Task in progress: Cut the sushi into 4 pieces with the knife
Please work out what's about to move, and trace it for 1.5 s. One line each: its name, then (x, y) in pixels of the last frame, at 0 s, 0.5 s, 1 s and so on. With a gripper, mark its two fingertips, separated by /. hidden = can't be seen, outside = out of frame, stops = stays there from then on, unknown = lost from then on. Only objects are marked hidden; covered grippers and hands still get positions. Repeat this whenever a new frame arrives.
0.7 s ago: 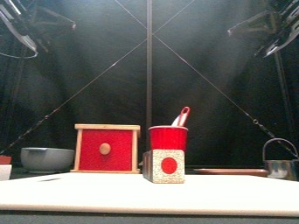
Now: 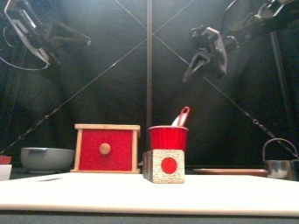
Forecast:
robot's left gripper: (83, 46)/(83, 45) (82, 49)/(82, 49) (81, 52)/(81, 51) (81, 52)/(80, 52)
robot's right gripper: (186, 81)/(186, 81) (176, 96)/(184, 108) (177, 104)/(185, 115) (175, 112)/(184, 122)

